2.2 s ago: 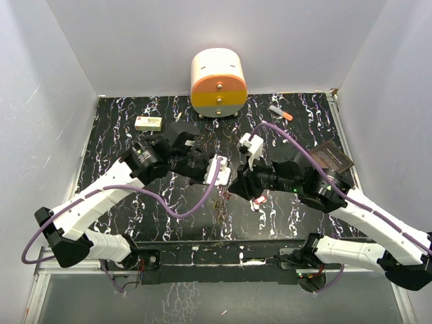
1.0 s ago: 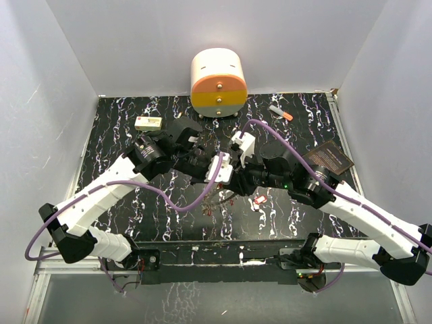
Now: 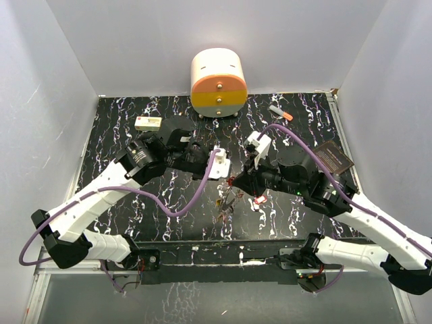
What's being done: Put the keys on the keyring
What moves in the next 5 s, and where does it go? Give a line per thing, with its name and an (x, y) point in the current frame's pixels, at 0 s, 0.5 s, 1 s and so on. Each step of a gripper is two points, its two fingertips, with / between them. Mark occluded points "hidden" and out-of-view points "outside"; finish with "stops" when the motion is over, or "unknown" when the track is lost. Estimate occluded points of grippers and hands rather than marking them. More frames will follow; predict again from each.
large metal keyring with keys: (227, 198) (225, 197) (226, 195) (232, 196) (227, 198) (227, 195) (229, 189) (232, 190) (228, 189) (233, 188) (233, 190)
robot's left gripper: (230, 168)/(228, 176) (231, 171)/(230, 175) (233, 171)/(233, 173) (230, 165)/(228, 175) (233, 170)/(233, 172) (233, 173)/(232, 175) (232, 175)/(232, 177) (232, 158)/(231, 169) (235, 165)/(235, 168) stops
robot's right gripper: (231, 182)/(232, 180) (233, 178)/(235, 176) (234, 178)/(235, 177) (234, 179)/(235, 178) (232, 180)/(233, 179) (234, 179)/(235, 178) (239, 170)/(240, 169) stops

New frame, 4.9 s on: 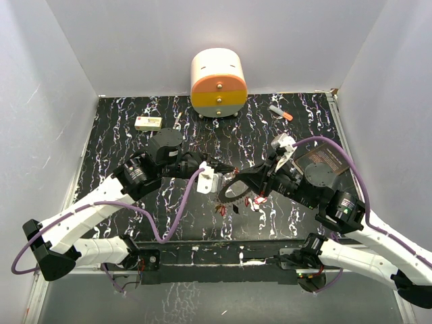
large metal keyring with keys: (234, 190) (230, 193) (234, 192) (236, 190) (235, 179) (234, 179) (234, 181) stops
robot's left gripper: (234, 168)/(234, 169) (234, 168)/(234, 170) (234, 169)/(234, 171) (234, 168)/(234, 170) (234, 169)/(234, 171) (234, 153)/(234, 164) (237, 152)/(237, 164) (238, 157)/(238, 161) (238, 159)/(238, 161) (237, 160)/(237, 161) (237, 163)/(237, 164)
robot's right gripper: (237, 173)/(238, 171) (238, 174)/(239, 173) (239, 173)/(240, 172) (239, 168)/(240, 167) (242, 154)/(243, 154) (242, 154)/(243, 153) (240, 158)/(241, 157) (239, 158)/(240, 157) (238, 158)/(239, 157) (237, 158)/(238, 157) (238, 155)/(239, 154)

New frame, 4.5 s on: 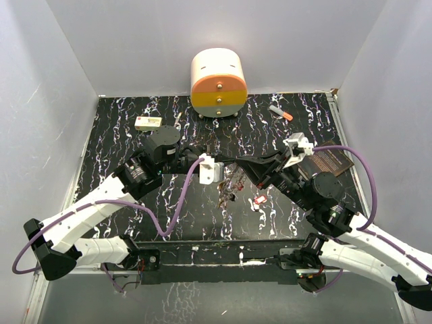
large metal keyring with keys: (231, 181) (231, 180) (231, 180) (233, 178) (233, 177) (231, 174) (231, 169) stops
robot's left gripper: (237, 160)/(237, 161) (237, 163)/(237, 164) (236, 163)/(236, 170) (232, 151)/(234, 169) (232, 140)/(237, 166) (234, 144)/(239, 170) (235, 147)/(241, 167) (239, 159)/(239, 163) (233, 147)/(239, 178) (239, 136)/(247, 167) (241, 149)/(244, 163)
robot's right gripper: (237, 158)/(238, 157) (238, 155)/(239, 154) (238, 154)/(239, 153) (238, 153)/(239, 152) (237, 150)/(238, 150) (234, 149)/(235, 148) (236, 147)/(237, 146) stops

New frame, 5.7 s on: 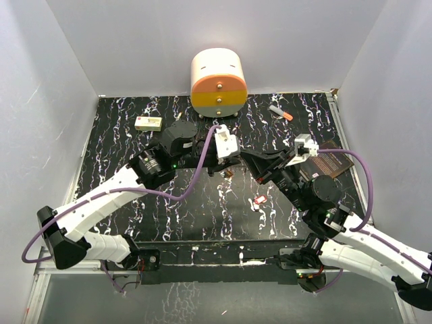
large metal keyring with keys: (235, 159) (234, 162) (232, 161) (230, 159) (229, 161) (228, 162) (232, 160) (235, 159) (238, 161) (242, 163) (245, 164)
robot's left gripper: (240, 156)/(241, 159) (239, 156)/(240, 159) (232, 155)/(233, 158) (229, 158)/(229, 160) (229, 159)/(229, 162) (229, 161)/(229, 163) (232, 158)/(232, 161) (240, 155)/(241, 158) (243, 153)/(244, 156) (249, 152)/(250, 154) (253, 151)/(254, 153)
robot's right gripper: (241, 151)/(242, 150) (244, 156)/(245, 155) (245, 160)/(247, 159) (232, 154)/(237, 152) (229, 160)/(234, 158) (229, 159)/(232, 158) (236, 156)/(237, 155) (244, 149)/(245, 148) (246, 143)/(247, 143) (250, 141)/(252, 141) (253, 139)/(254, 138)

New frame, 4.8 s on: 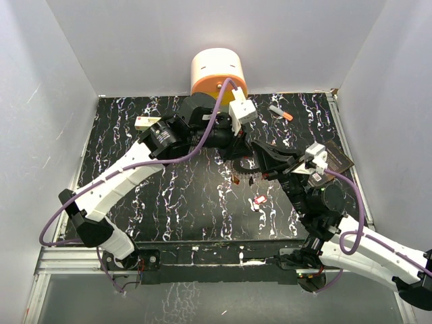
large metal keyring with keys: (246, 165) (244, 164) (240, 164) (236, 159) (238, 159) (238, 159) (235, 163) (229, 170) (226, 181) (233, 185) (260, 173)
robot's left gripper: (253, 152)/(254, 154) (250, 148)/(252, 150) (248, 147)/(249, 149) (243, 144)/(244, 146) (244, 142)/(245, 144) (242, 135)/(248, 146) (220, 114)/(234, 133) (173, 91)/(195, 105) (164, 103)/(186, 115) (170, 110)/(191, 123) (173, 112)/(193, 125)
robot's right gripper: (253, 140)/(254, 139) (252, 139)/(254, 138) (248, 140)/(250, 139) (241, 135)/(243, 134) (240, 129)/(242, 128) (248, 133)/(250, 132) (244, 145)/(246, 144) (232, 147)/(233, 147) (225, 155)/(226, 155) (247, 179)/(248, 178) (277, 174)/(278, 174)

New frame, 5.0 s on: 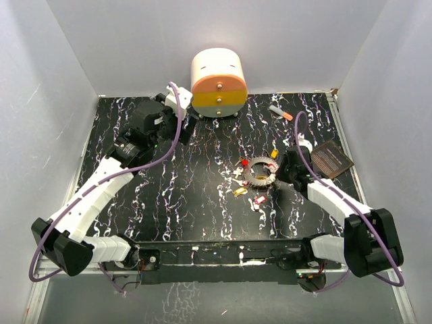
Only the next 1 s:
robot's right gripper: (277, 172)/(279, 173) (269, 161)/(291, 166) (279, 142)/(301, 151)

